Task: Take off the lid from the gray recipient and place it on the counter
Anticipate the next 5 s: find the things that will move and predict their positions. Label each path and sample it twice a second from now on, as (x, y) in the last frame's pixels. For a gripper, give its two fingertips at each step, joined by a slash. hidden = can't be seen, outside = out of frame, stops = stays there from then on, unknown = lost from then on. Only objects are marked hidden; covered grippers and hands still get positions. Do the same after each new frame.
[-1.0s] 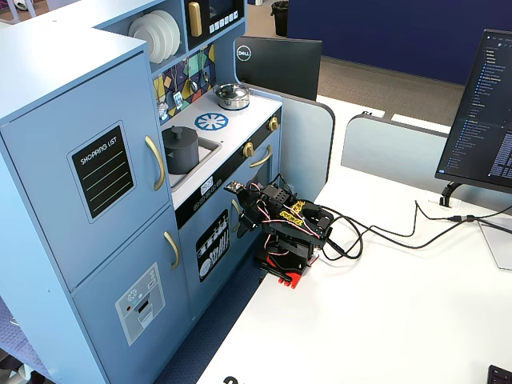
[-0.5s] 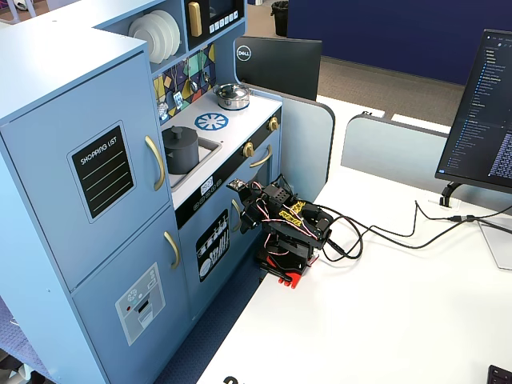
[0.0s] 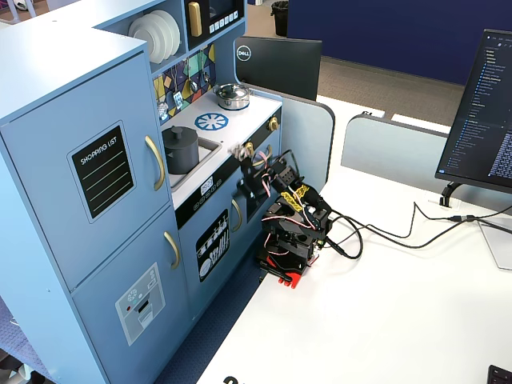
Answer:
gray pot lid with knob: (179, 136) (179, 136) (179, 136) (179, 136) (179, 136) (178, 132) (196, 116) (214, 111) (224, 121) (226, 126) (226, 130)
black robot gripper: (238, 202)/(233, 195) (209, 165)/(215, 156) (187, 142)/(199, 132) (178, 141)/(185, 130) (169, 140)/(172, 128) (170, 133)/(173, 125) (189, 115)/(193, 109) (208, 110)/(213, 105) (219, 120)/(224, 116) (217, 125)/(226, 120) (213, 130)/(226, 122)

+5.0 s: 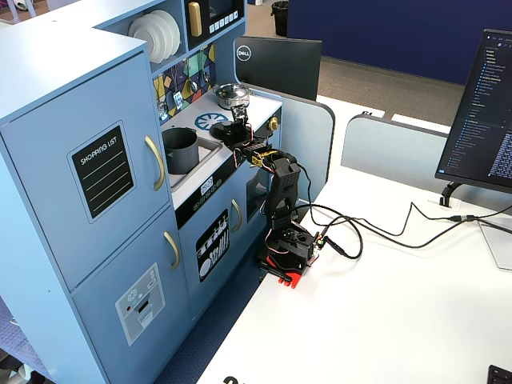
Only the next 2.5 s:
black robot gripper: (213, 130)/(226, 122) (212, 119)/(229, 113) (217, 140)/(231, 135) (232, 208)/(231, 202) (237, 228)/(231, 222) (238, 236)/(233, 230)

